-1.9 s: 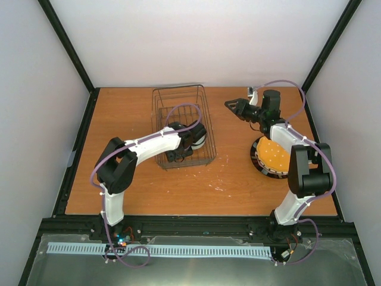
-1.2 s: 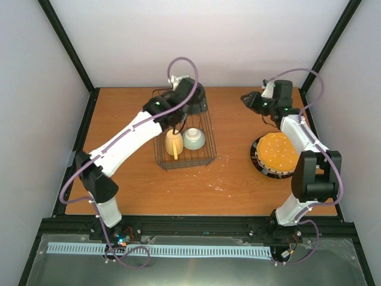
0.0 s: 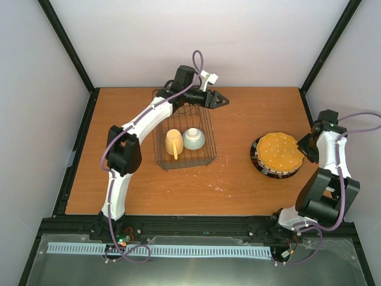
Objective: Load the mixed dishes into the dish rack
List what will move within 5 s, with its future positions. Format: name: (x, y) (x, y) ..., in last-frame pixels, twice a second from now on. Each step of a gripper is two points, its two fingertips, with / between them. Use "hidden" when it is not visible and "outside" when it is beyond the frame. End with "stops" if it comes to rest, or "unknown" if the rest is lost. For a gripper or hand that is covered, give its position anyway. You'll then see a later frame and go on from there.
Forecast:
yellow polka-dot plate: (280, 152) (280, 152) (281, 149) (282, 145) (282, 142) (280, 142) (275, 140) (271, 135) (268, 132) (264, 129) (260, 124)
robot's left gripper: (222, 101)/(228, 103) (221, 103)/(228, 105) (219, 107)/(226, 109) (218, 109)/(225, 110) (217, 109)/(224, 110) (219, 112)/(225, 114) (224, 119)/(228, 119) (230, 124)/(234, 124) (234, 131)/(238, 129) (243, 133)/(246, 131) (249, 132)/(250, 131)
robot's right gripper: (304, 153)/(310, 158) (301, 159)/(306, 165) (298, 162)/(301, 166) (295, 162)/(296, 163) (297, 157)/(298, 157) (294, 155)/(294, 156) (287, 155)/(288, 155) (285, 150)/(285, 151) (282, 146)/(282, 147) (277, 145)/(278, 146) (273, 141)/(274, 141)

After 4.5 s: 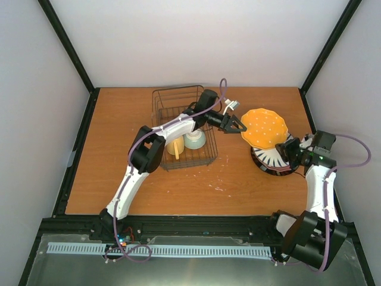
yellow polka-dot plate: (264, 129) (260, 123) (251, 109) (185, 70) (169, 102) (166, 108) (166, 111) (169, 113) stops
robot's left gripper: (243, 133)/(246, 131) (248, 132)/(249, 131) (236, 114)/(238, 114) (171, 79)/(176, 78) (160, 109)/(164, 108) (159, 112)/(163, 111) (160, 114)/(164, 114) (161, 119)/(171, 119) (157, 116)/(178, 115) (159, 100)/(181, 97) (162, 87)/(185, 85)
robot's right gripper: (277, 145)/(277, 146) (273, 141)/(273, 142) (274, 130)/(280, 140) (268, 127)/(277, 131) (248, 117)/(256, 118) (247, 116)/(255, 118) (248, 118)/(256, 120) (250, 119)/(258, 121) (249, 119)/(258, 121) (250, 119)/(259, 122) (258, 119)/(267, 122)

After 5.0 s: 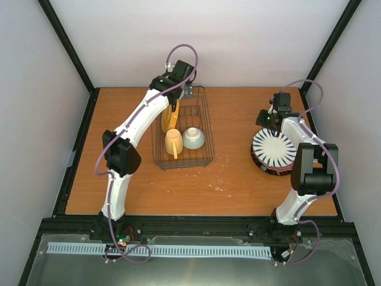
yellow polka-dot plate: (170, 113) (170, 113) (169, 113) (165, 113) (161, 113) stops
robot's left gripper: (163, 90)/(185, 89) (163, 102)/(185, 102) (158, 106)/(180, 106) (141, 105)/(162, 104) (139, 109)/(160, 106) (138, 113)/(158, 109) (138, 111)/(160, 106) (140, 101)/(163, 96) (159, 78)/(182, 77) (216, 93)/(233, 100) (238, 116)/(245, 120)
robot's right gripper: (258, 119)/(267, 122) (257, 119)/(266, 122) (257, 119)/(266, 122) (256, 119)/(265, 122) (256, 119)/(265, 123) (256, 119)/(265, 123) (256, 119)/(265, 123) (256, 119)/(265, 123) (268, 123)/(275, 127) (292, 139)/(300, 145) (293, 149)/(300, 155)

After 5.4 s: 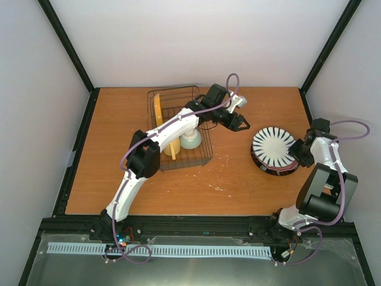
white plate with dark stripes: (275, 147) (275, 147) (273, 145) (271, 144) (268, 143) (266, 145) (264, 146) (263, 146) (249, 122) (232, 111) (194, 93)
robot's left gripper: (242, 124)/(249, 128) (241, 124)/(249, 128) (240, 125)/(248, 129) (240, 126)/(248, 130) (239, 136)/(248, 140) (241, 141)/(249, 143) (248, 143)/(248, 143) (247, 142)/(248, 142) (230, 117)/(231, 117) (214, 108)/(215, 108) (182, 91)/(184, 91)
robot's right gripper: (293, 156)/(299, 161) (288, 158)/(293, 164) (289, 161)/(290, 162) (288, 160)/(289, 160) (285, 158)/(285, 158) (281, 162)/(281, 162) (279, 164)/(279, 164) (276, 157)/(281, 164) (271, 134)/(277, 141) (272, 121)/(277, 126) (261, 115)/(268, 120)

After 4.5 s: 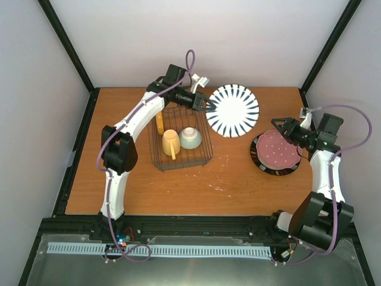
yellow polka-dot plate: (159, 114) (159, 114) (158, 114) (158, 114) (158, 114) (158, 114) (161, 112) (168, 112) stops
white plate with dark stripes: (232, 111) (194, 93) (168, 102) (168, 102) (167, 105) (167, 113) (170, 109) (179, 113) stops
robot's left gripper: (214, 108)/(215, 108) (181, 91)/(183, 91) (158, 100)/(160, 100) (158, 100)/(161, 101) (158, 106)/(160, 105) (157, 113)/(159, 112) (162, 106)/(164, 106) (173, 110)/(179, 110) (175, 118)/(190, 119) (171, 109)/(193, 109) (171, 62)/(197, 60)
robot's right gripper: (272, 121)/(277, 126) (261, 115)/(268, 120) (253, 110)/(260, 114) (252, 111)/(259, 115) (250, 114)/(256, 118) (244, 113)/(250, 118) (244, 113)/(249, 118) (243, 115)/(249, 119) (243, 116)/(248, 120) (243, 116)/(249, 120) (252, 112)/(258, 117)

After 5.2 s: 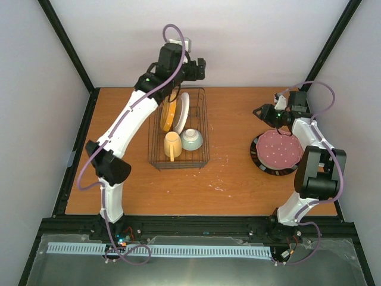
yellow polka-dot plate: (168, 111) (168, 111) (168, 111) (166, 111) (157, 111) stops
white plate with dark stripes: (181, 113) (181, 113) (180, 113) (176, 111) (170, 111) stops
robot's left gripper: (182, 64)/(205, 64) (201, 86)/(219, 88) (192, 101)/(211, 103) (184, 108)/(204, 109) (167, 106)/(189, 105) (167, 100)/(189, 99) (168, 95)/(190, 93) (174, 90)/(195, 88) (219, 86)/(232, 91) (232, 123)/(237, 125) (237, 132)/(242, 134)
robot's right gripper: (254, 112)/(260, 116) (271, 119)/(276, 126) (270, 119)/(275, 125) (269, 119)/(275, 126) (269, 119)/(274, 126) (269, 119)/(274, 126) (269, 119)/(274, 126) (270, 120)/(275, 126) (294, 130)/(300, 137) (295, 149)/(300, 155) (294, 156)/(298, 163)

